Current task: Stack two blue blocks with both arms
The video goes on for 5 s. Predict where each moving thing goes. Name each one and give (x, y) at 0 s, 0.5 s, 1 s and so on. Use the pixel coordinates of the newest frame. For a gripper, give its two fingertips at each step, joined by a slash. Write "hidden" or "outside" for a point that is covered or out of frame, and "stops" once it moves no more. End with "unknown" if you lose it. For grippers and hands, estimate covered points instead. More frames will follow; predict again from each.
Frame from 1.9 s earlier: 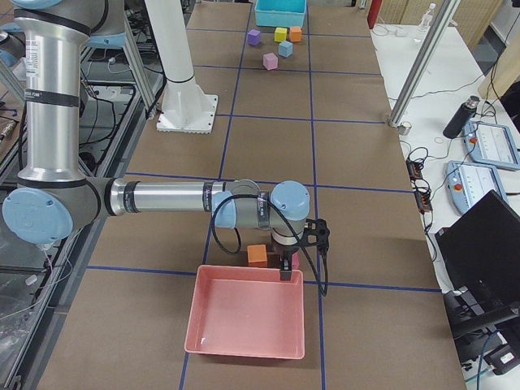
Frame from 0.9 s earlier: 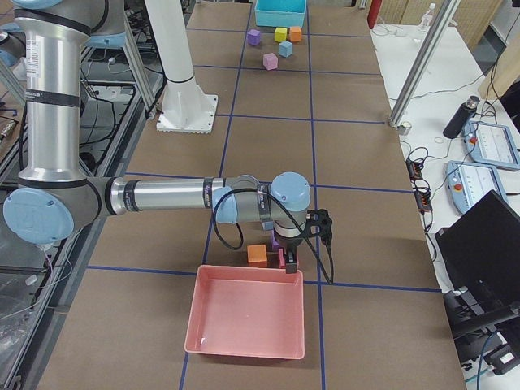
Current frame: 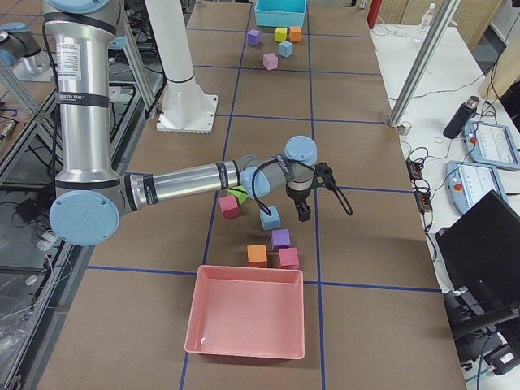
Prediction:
light blue block: (270, 218) (270, 218) (270, 218) (270, 218) (270, 215) (274, 204) (290, 168) (287, 136) (283, 110) (277, 112) (276, 112)
robot's right gripper: (292, 196)/(302, 218) (286, 193)/(293, 213) (273, 200)/(279, 219) (265, 206)/(272, 225) (265, 211)/(270, 225) (269, 200)/(273, 212) (293, 153)/(296, 163) (290, 112)/(290, 120) (280, 107)/(279, 114) (275, 110)/(274, 116) (276, 104)/(275, 114)

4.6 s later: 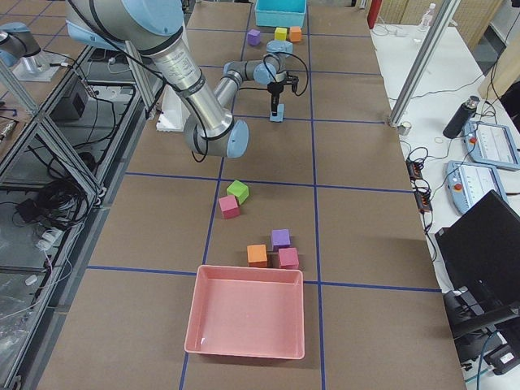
robot's left gripper: outside outside outside outside outside (307, 10)/(303, 16) (301, 27)/(295, 33) (295, 36)/(288, 41) (290, 42)/(283, 48) (288, 46)/(281, 53) (286, 50)/(281, 55)
robot's right gripper: (275, 110)/(274, 116) (277, 101)/(276, 112) (296, 91)/(297, 103) (318, 125)/(323, 141) (307, 190)/(316, 212) (284, 225)/(290, 251) (280, 229)/(285, 255) (278, 229)/(284, 256) stops

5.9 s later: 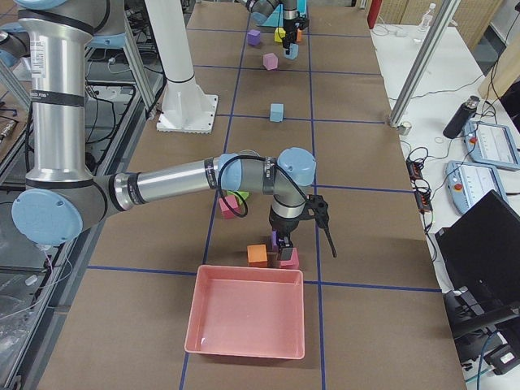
light blue block: (291, 51) (298, 70) (292, 81) (285, 92) (279, 101) stops
robot's left gripper: (298, 56)/(295, 60) (296, 74)/(295, 79) (285, 94)/(286, 99) (279, 100)/(280, 106) (278, 101)/(278, 107) (277, 101)/(277, 108) (275, 101)/(275, 110) (277, 90)/(277, 101) (291, 68)/(289, 78) (305, 33)/(300, 41) outside/(298, 5)
robot's right gripper: (276, 231)/(281, 258) (276, 231)/(281, 258) (276, 231)/(280, 258) (275, 232)/(280, 258) (275, 233)/(280, 259) (275, 233)/(280, 260) (275, 233)/(280, 260) (275, 233)/(280, 259) (275, 233)/(280, 260) (272, 239)/(276, 266) (267, 246)/(271, 274)

